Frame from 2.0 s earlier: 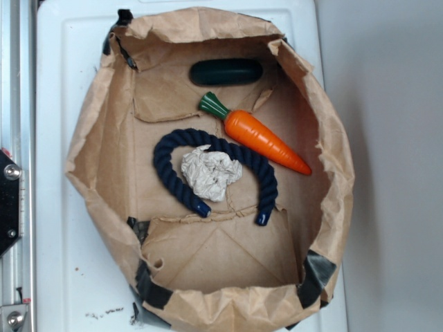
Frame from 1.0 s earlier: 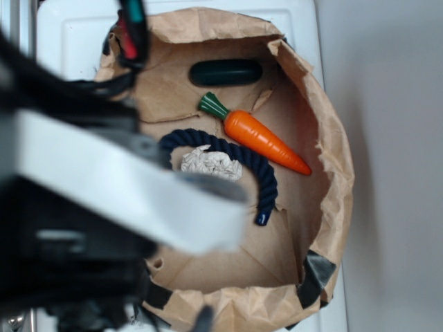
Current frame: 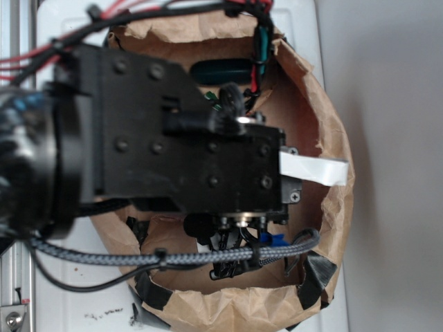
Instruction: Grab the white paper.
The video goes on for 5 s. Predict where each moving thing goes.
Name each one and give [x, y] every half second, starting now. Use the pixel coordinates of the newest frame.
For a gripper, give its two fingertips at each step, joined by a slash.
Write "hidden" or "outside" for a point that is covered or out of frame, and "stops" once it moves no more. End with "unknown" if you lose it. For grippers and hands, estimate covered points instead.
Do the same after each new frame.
crumpled white paper: hidden [210, 174] [210, 174] [210, 174] [210, 174] [210, 174] [210, 174] [205, 173] [199, 172] [196, 171] [194, 171]
black robot gripper: [216, 142]/[215, 239] [237, 130]/[234, 220] [248, 124]/[244, 214] [243, 124]/[241, 213] [211, 121]/[216, 213] [234, 114]/[241, 205] [247, 114]/[253, 201] [228, 126]/[236, 199] [215, 135]/[225, 197] [213, 150]/[220, 186] [210, 158]/[215, 180]

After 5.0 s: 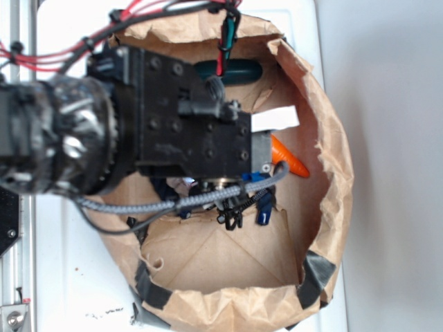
black robot gripper: [210, 158]/[215, 180] [208, 163]/[212, 183] [213, 165]/[215, 185] [215, 145]/[215, 212] [216, 142]/[215, 218] [212, 142]/[207, 214] [206, 144]/[197, 206] [205, 149]/[198, 193] [204, 156]/[199, 181] [216, 176]/[215, 202] [220, 181]/[220, 207]

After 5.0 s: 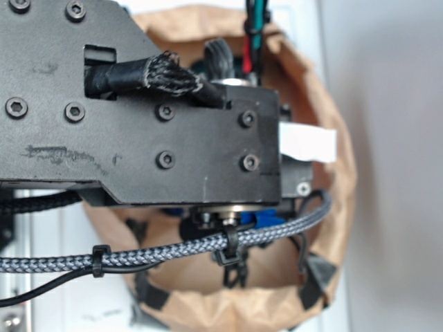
black robot gripper: [220, 181]/[220, 207] [195, 154]/[194, 218] [216, 142]/[211, 218] [208, 149]/[196, 218] [202, 158]/[191, 211] [201, 166]/[193, 199] [201, 171]/[195, 194] [213, 182]/[211, 213] [221, 176]/[220, 225] [230, 145]/[226, 228] [220, 135]/[216, 218]

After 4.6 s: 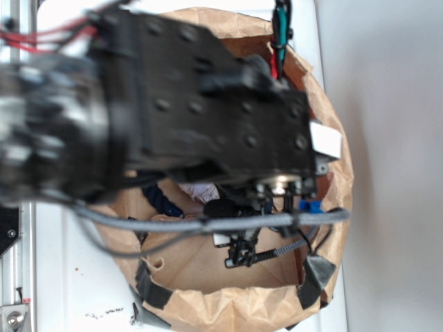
black robot gripper: [232, 138]/[228, 228] [217, 135]/[213, 216] [202, 131]/[199, 204] [189, 131]/[186, 193] [184, 147]/[184, 193] [183, 158]/[184, 197] [184, 166]/[186, 204] [186, 173]/[189, 210] [191, 174]/[194, 212] [197, 176]/[199, 213] [200, 176]/[202, 214]

